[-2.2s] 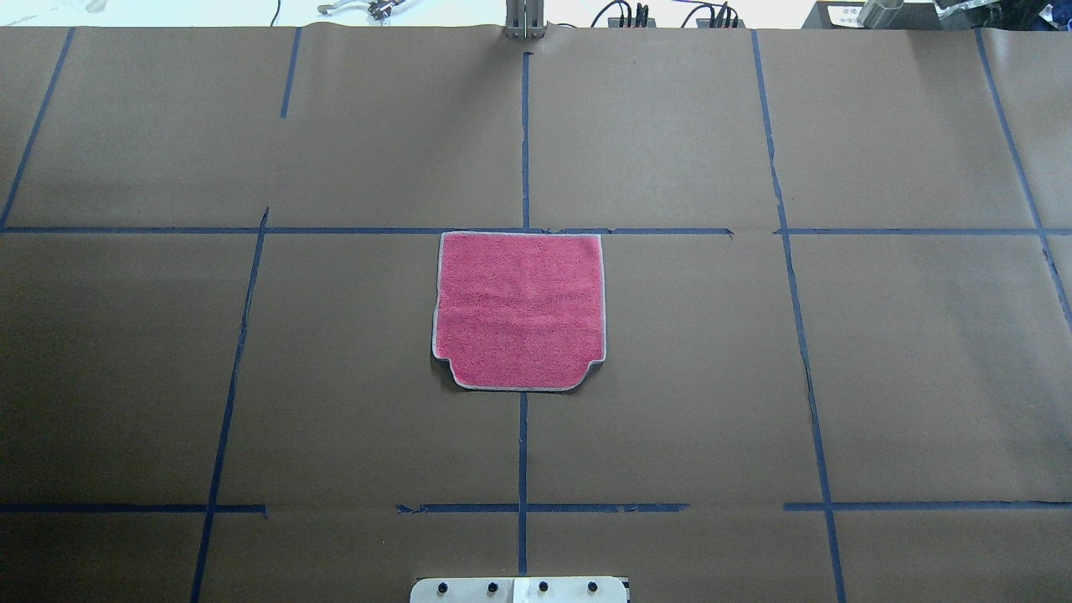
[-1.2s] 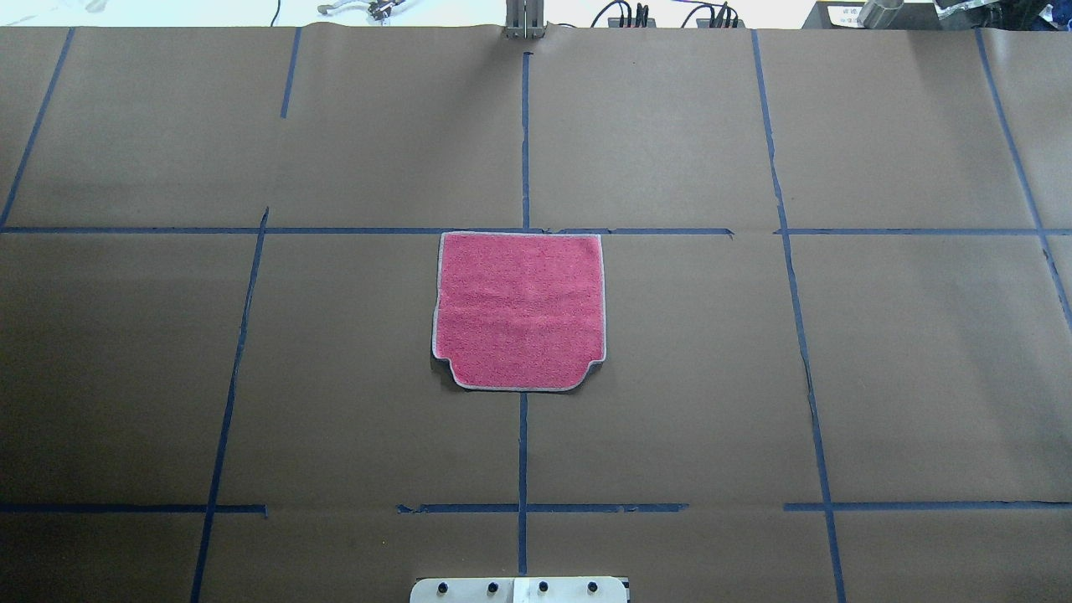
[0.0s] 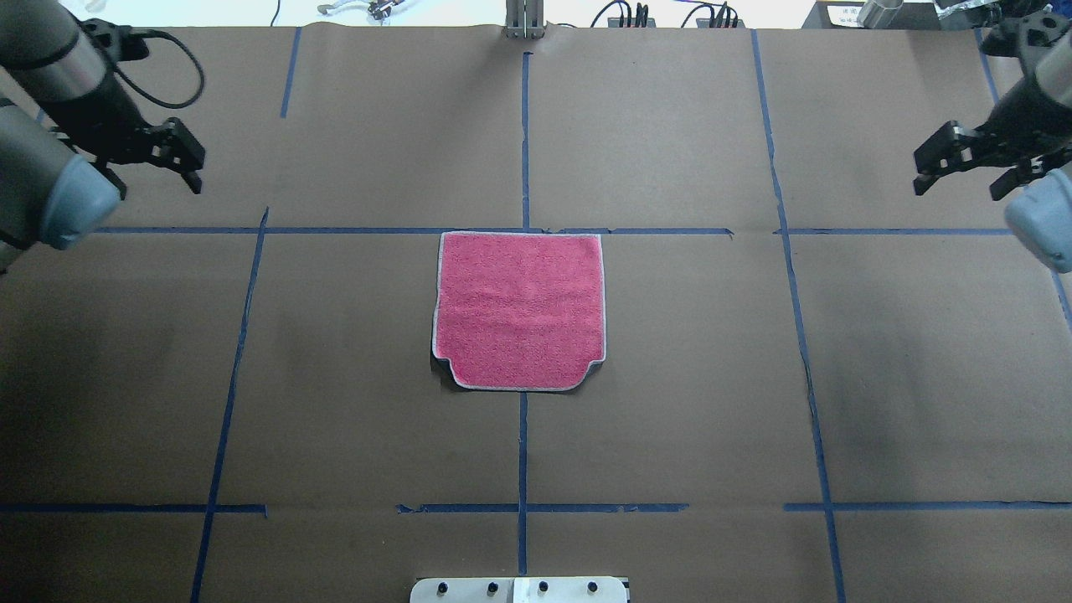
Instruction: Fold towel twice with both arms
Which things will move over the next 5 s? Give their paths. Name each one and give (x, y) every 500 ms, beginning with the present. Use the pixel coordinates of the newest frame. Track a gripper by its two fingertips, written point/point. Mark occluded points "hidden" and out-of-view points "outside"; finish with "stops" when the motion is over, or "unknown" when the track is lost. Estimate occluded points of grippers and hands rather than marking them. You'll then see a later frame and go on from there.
robot's left gripper: (150, 203)/(220, 196) (256, 237)/(323, 218) (344, 293)/(405, 265) (402, 342)/(459, 308) (415, 363)/(469, 326) (421, 379)/(474, 342) (423, 390)/(475, 354) (421, 389)/(472, 355) (433, 383)/(467, 360) (441, 379)/(464, 364) (448, 373)/(455, 368)
robot's right gripper: (889, 194)/(960, 200) (755, 246)/(827, 264) (660, 307)/(728, 335) (623, 335)/(688, 364) (602, 327)/(663, 358) (583, 316)/(640, 347) stops

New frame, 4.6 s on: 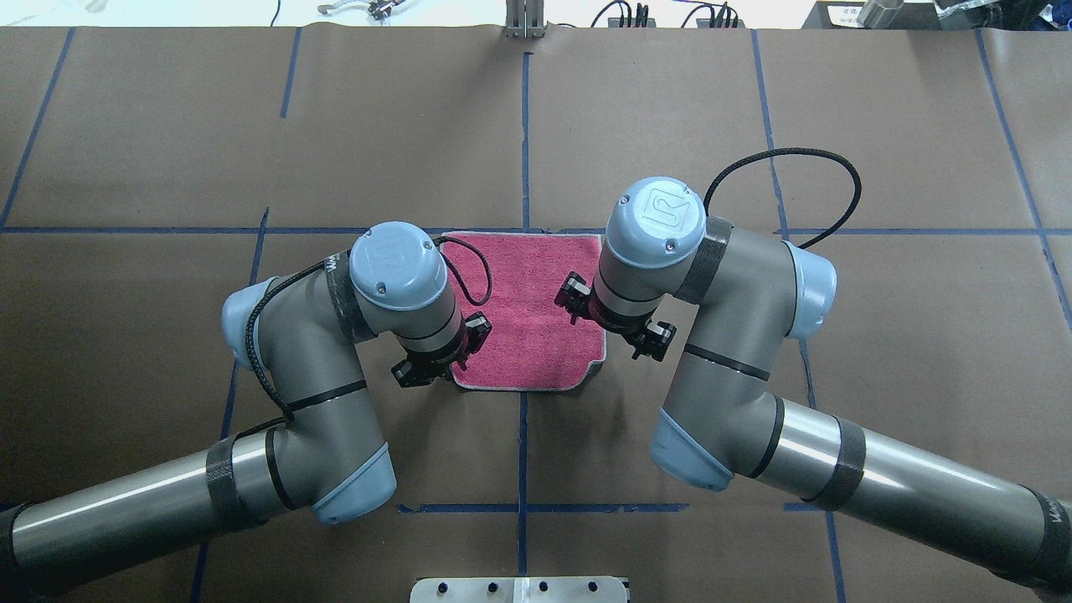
pink and grey towel: (519, 312) (519, 312) (519, 311) (519, 310) (519, 310) (519, 310) (519, 310) (519, 310) (518, 314) (516, 323) (516, 337)
robot's left gripper: (442, 378)/(462, 364) (450, 372)/(454, 369) (451, 369)/(452, 369) (449, 365)/(450, 364) (450, 364)/(450, 364) (450, 364)/(451, 364) (450, 364)/(451, 364) (450, 363)/(451, 363) (446, 350)/(447, 350) (429, 364)/(430, 364) (434, 385)/(435, 384)
robot's right gripper: (578, 320)/(634, 351) (577, 320)/(633, 351) (572, 324)/(626, 357) (559, 339)/(609, 375) (559, 342)/(610, 379) (562, 348)/(607, 381) (570, 360)/(593, 378) (580, 371)/(580, 371) (581, 374)/(582, 374) (585, 380)/(585, 381) (581, 400)/(582, 400)

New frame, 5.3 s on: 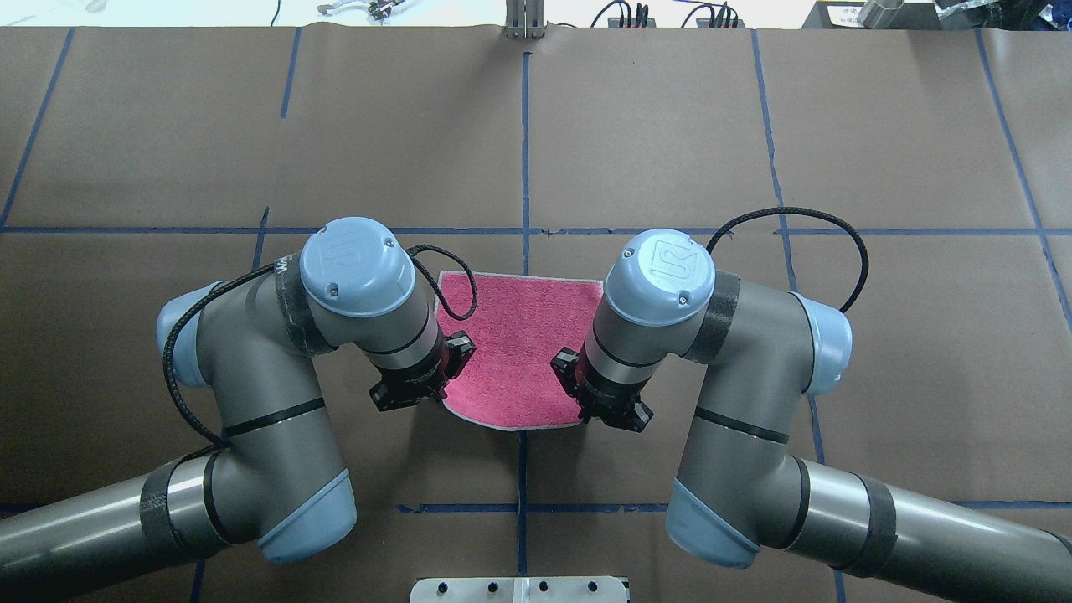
pink and grey towel: (519, 348) (521, 350) (521, 344) (521, 337) (521, 331) (521, 328) (521, 326) (521, 322) stops
robot's left gripper: (437, 394)/(438, 394) (437, 399)/(438, 398) (439, 398)/(440, 398) (441, 390)/(442, 390) (443, 367)/(444, 367) (446, 356)/(447, 355) (454, 336)/(455, 336) (452, 322)/(453, 321) (452, 308)/(452, 307) (451, 297)/(451, 296) (445, 283)/(457, 275)
robot's right gripper: (586, 413)/(586, 413) (589, 418)/(589, 418) (595, 406)/(596, 406) (604, 385)/(605, 385) (598, 368)/(598, 368) (590, 347)/(590, 347) (588, 330)/(589, 331) (594, 318)/(595, 319) (594, 312)/(594, 312) (592, 299)/(593, 300) (587, 279)/(605, 294)

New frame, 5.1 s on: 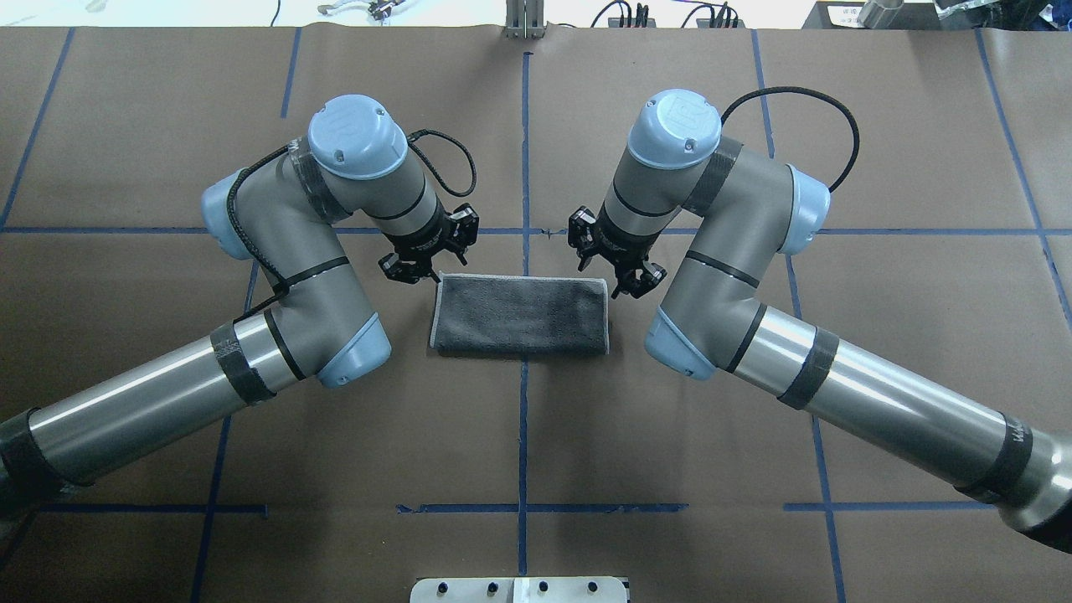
robot's left gripper: (438, 278)/(458, 265) (396, 235)/(449, 205) (362, 213)/(421, 194) (348, 222)/(408, 209) (359, 251)/(420, 240) (379, 302)/(439, 288) (390, 329)/(449, 314) (402, 344)/(459, 330) (405, 345)/(462, 331) (424, 343)/(452, 337) (435, 341)/(448, 338)
robot's right gripper: (587, 270)/(611, 290) (609, 205)/(659, 241) (668, 152)/(719, 189) (757, 142)/(814, 171) (875, 154)/(935, 173) (1028, 198)/outside outside outside stops

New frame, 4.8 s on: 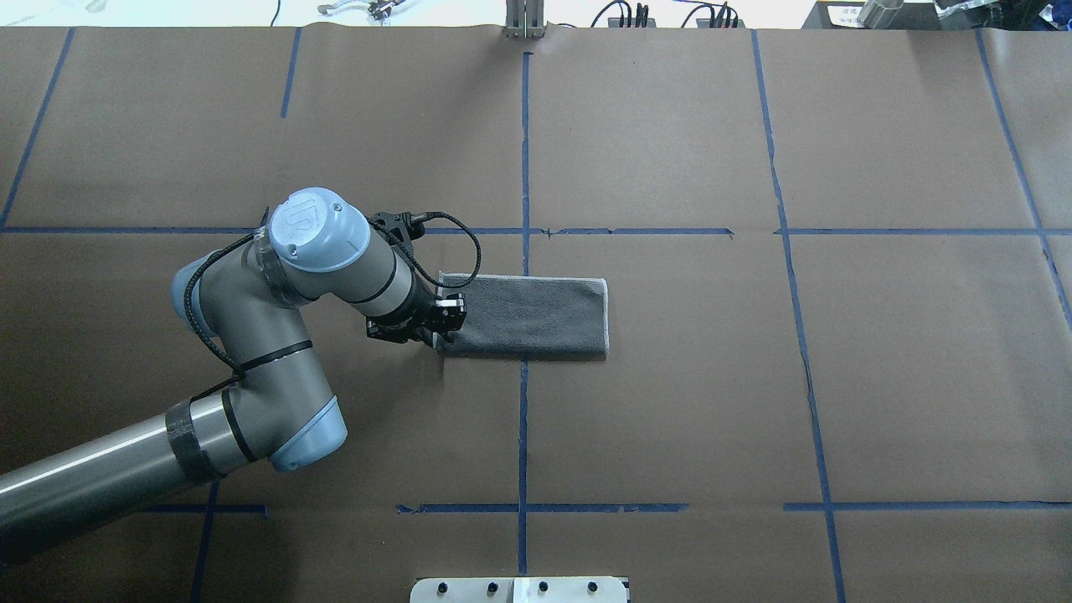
pink and grey towel: (523, 317) (523, 317) (527, 317) (540, 315) (553, 313) (562, 312) stops
robot's left gripper: (430, 342)/(451, 337) (439, 341)/(444, 340) (461, 335)/(461, 335) (502, 314)/(502, 314) (553, 312)/(553, 312) (591, 321)/(591, 321) (599, 331)/(601, 331) (586, 321)/(622, 334) (536, 269)/(602, 287) (364, 214)/(436, 226) (91, 144)/(167, 159)

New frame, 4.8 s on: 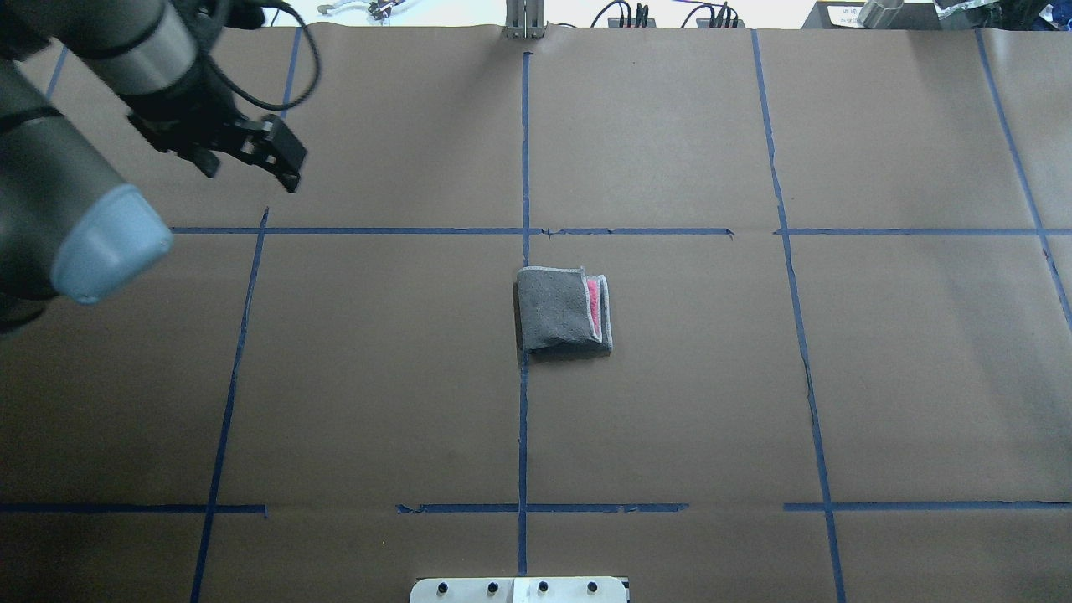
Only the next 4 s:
robot's left gripper: (216, 172)/(290, 186) outside/(42, 151) outside outside outside outside stops

